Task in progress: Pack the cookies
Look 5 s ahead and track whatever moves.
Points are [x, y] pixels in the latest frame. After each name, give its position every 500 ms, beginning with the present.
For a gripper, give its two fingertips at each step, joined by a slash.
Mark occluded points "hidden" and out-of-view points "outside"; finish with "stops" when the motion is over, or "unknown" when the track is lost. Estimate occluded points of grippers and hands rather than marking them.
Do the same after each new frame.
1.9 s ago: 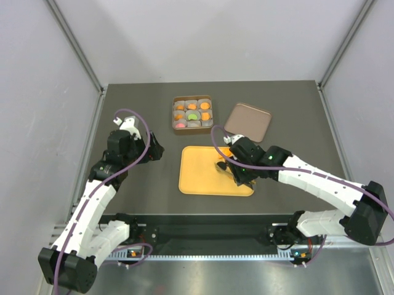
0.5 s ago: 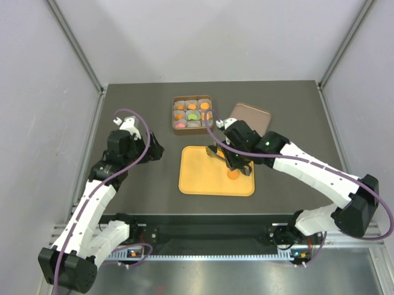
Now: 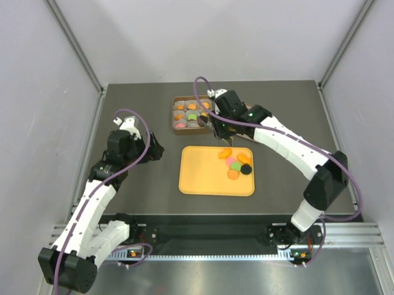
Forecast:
metal tongs: [215, 131] [215, 130] [215, 130] [215, 128] [215, 128] [216, 128] [217, 128] [219, 128] [243, 116] [285, 120] [281, 126]
robot's right gripper: [217, 134]/[223, 132] [216, 133]/[222, 131] [216, 133]/[222, 131] [217, 131]/[224, 129] [217, 131]/[224, 129] [217, 131]/[224, 129] [217, 132]/[225, 129] [217, 132]/[225, 129] [252, 110]/[261, 110] [280, 121]/[293, 126] [275, 130]/[292, 135]

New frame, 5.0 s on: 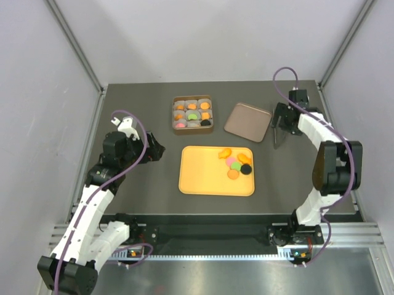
brown square tin lid: [248, 122] [248, 122] [247, 122] [246, 119] [246, 114] [238, 110] [217, 120] [209, 121] [206, 120] stops
robot's left gripper: [145, 150]/[164, 148] [145, 151]/[164, 148] [145, 151]/[164, 148] [145, 150]/[164, 148] [152, 142]/[170, 139] [175, 125]/[190, 121] [183, 120]/[197, 115] [196, 114]/[197, 113] [193, 110]/[195, 109] [192, 111]/[193, 110] [191, 114]/[192, 112]
robot's right gripper: [273, 128]/[290, 133] [255, 130]/[265, 133] [258, 134]/[267, 138] [260, 131]/[261, 131] [266, 120]/[266, 120] [262, 118]/[262, 118] [242, 126]/[242, 126] [233, 127]/[233, 127] [205, 138]/[221, 126] [197, 149]/[207, 133] [203, 135]/[206, 130]

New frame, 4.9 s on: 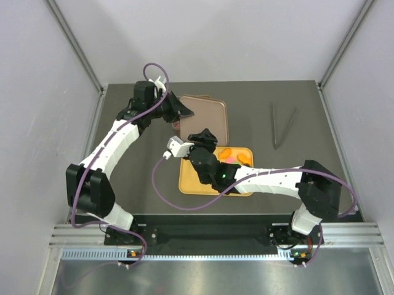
brown square tin lid: [204, 119] [205, 115] [195, 112] [187, 92] [181, 108] [184, 108] [187, 108] [189, 107] stops
robot's left gripper: [191, 114]/[193, 113] [183, 112]/[192, 104] [144, 84]/[155, 73] [143, 94]/[154, 83] [149, 105]/[161, 95] [158, 112]/[169, 103] [165, 113]/[176, 105] [169, 116]/[179, 108] [168, 118]/[178, 111] stops
robot's right gripper: [201, 137]/[206, 129] [204, 129]/[205, 128] [199, 127]/[200, 126] [192, 90]/[193, 90] [192, 104]/[192, 105] [196, 102]/[196, 102] [197, 104]/[197, 104] [199, 105]/[199, 106] [201, 108]/[201, 110] [208, 109]/[208, 112] [214, 108]/[215, 112]

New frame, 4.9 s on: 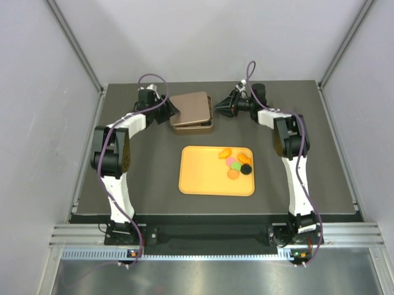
brown square tin lid: [190, 109] [191, 109] [192, 110] [193, 111] [194, 112] [195, 114] [196, 116] [197, 118] stops
square cookie tin with paper cups: [193, 115] [193, 115] [193, 115] [194, 116] [194, 117] [195, 118] [196, 120] [197, 122] stops
robot's left gripper: [170, 117]/[179, 112] [172, 116]/[182, 112] [172, 117]/[182, 114] [173, 117]/[184, 114] [174, 118]/[186, 116] [173, 120]/[187, 118] [175, 122]/[190, 119] [176, 126]/[190, 122] [176, 126]/[190, 122] [176, 127]/[190, 123] [178, 129]/[191, 124]
robot's right gripper: [214, 108]/[215, 111] [212, 110]/[218, 114] [206, 112]/[214, 116] [206, 115]/[213, 119] [208, 117]/[214, 119] [208, 119]/[214, 121] [207, 125]/[216, 127] [208, 130]/[215, 132] [208, 121]/[219, 124] [211, 114]/[219, 117] [212, 111]/[218, 114]

